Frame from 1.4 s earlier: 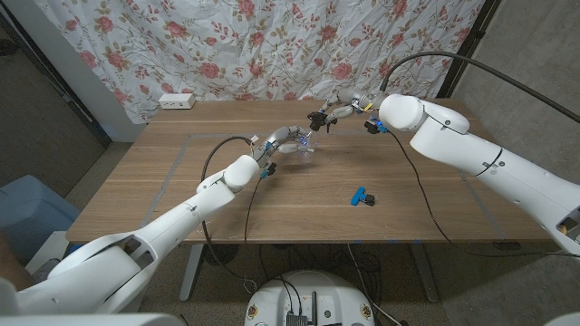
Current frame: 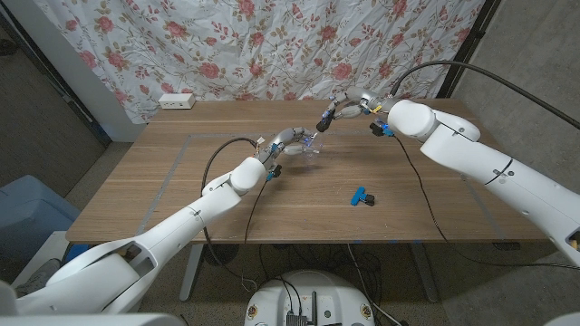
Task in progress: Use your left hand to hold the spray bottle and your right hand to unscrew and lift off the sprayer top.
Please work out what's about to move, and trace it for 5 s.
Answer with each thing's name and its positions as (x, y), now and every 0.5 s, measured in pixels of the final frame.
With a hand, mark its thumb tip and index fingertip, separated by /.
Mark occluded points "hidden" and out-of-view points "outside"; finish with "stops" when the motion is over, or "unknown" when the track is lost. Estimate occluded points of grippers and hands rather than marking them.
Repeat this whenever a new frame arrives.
right robot hand: (332, 117)/(323, 117) (334, 113)/(324, 111) (336, 110)/(326, 105) (338, 107)/(327, 99) (337, 106)/(330, 97) (333, 110)/(330, 98) (329, 115)/(326, 100) (325, 120)/(323, 103) (323, 123)/(320, 107) (321, 125)/(318, 110) (322, 126)/(318, 114)

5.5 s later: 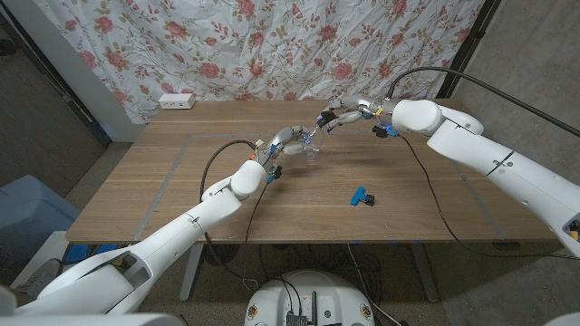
black sprayer top with dip tube: (324, 125) (324, 125) (324, 125) (324, 125) (324, 125) (325, 123) (326, 121) (329, 117) (333, 112) (337, 109) (340, 106)
right robot hand: (323, 128)/(318, 118) (323, 128)/(318, 119) (323, 128)/(318, 120) (324, 128)/(318, 120) (324, 127)/(318, 120) (326, 125)/(320, 117) (328, 123)/(322, 114) (331, 119)/(325, 109) (335, 114)/(330, 104) (339, 111)/(333, 100) (342, 108)/(335, 97)

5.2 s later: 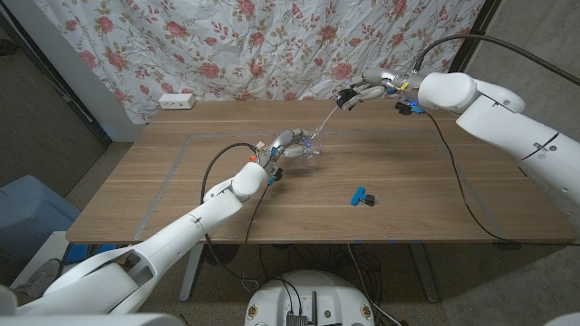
black sprayer top with dip tube: (341, 104) (343, 101) (345, 96) (348, 91) (353, 88) (360, 87) (364, 91) (367, 95) (368, 100) (368, 108) (368, 113)
left robot hand: (319, 152)/(312, 137) (318, 153)/(312, 137) (318, 153)/(311, 138) (317, 153)/(310, 138) (315, 153)/(309, 139) (313, 153)/(306, 139) (311, 153)/(304, 139) (309, 154)/(303, 140) (308, 156)/(302, 143) stops
right robot hand: (343, 107)/(336, 95) (345, 104)/(339, 93) (347, 99)/(341, 88) (349, 94)/(345, 82) (355, 90)/(351, 78) (361, 90)/(357, 77) (365, 93)/(361, 81) (367, 98)/(365, 86) (366, 105)/(368, 92) (366, 111)/(369, 98) (367, 116)/(369, 103)

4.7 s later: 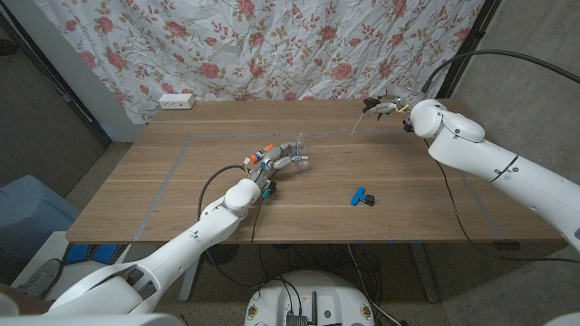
black sprayer top with dip tube: (368, 110) (369, 115) (369, 119) (369, 122) (370, 125) (369, 129) (369, 131) (368, 135) (368, 139) (366, 143) (366, 144)
left robot hand: (308, 158)/(301, 145) (307, 157)/(300, 145) (306, 156)/(299, 144) (306, 156)/(299, 144) (306, 157)/(298, 144) (305, 158)/(299, 144) (305, 158)/(300, 141) (305, 158)/(300, 139) (304, 155)/(296, 136) stops
right robot hand: (367, 113)/(369, 101) (367, 118)/(370, 105) (367, 122)/(370, 109) (367, 125)/(370, 113) (367, 129)/(371, 117) (367, 133)/(372, 122) (368, 136)/(372, 125) (367, 140)/(372, 130) (366, 146)/(371, 135) (365, 150)/(369, 140) (365, 151)/(368, 142)

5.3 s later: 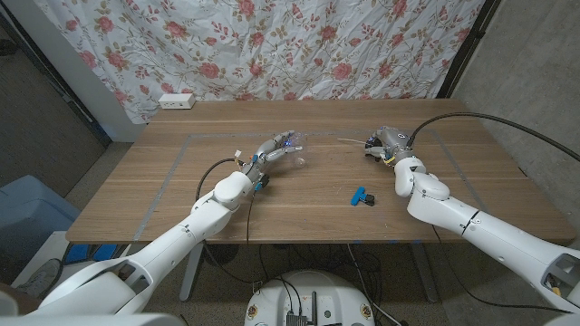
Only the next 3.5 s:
left robot hand: (302, 148)/(295, 132) (301, 148)/(293, 131) (299, 146)/(290, 130) (296, 140)/(287, 125) (289, 136)/(281, 122) (281, 132)/(275, 120) (272, 129)/(266, 118) (264, 128)/(259, 120)
right robot hand: (365, 150)/(368, 142) (362, 149)/(371, 133) (357, 144)/(375, 124) (356, 137)/(376, 119) (359, 130)/(376, 117) (361, 123)/(376, 116) (365, 116)/(375, 115) (369, 111)/(374, 114)

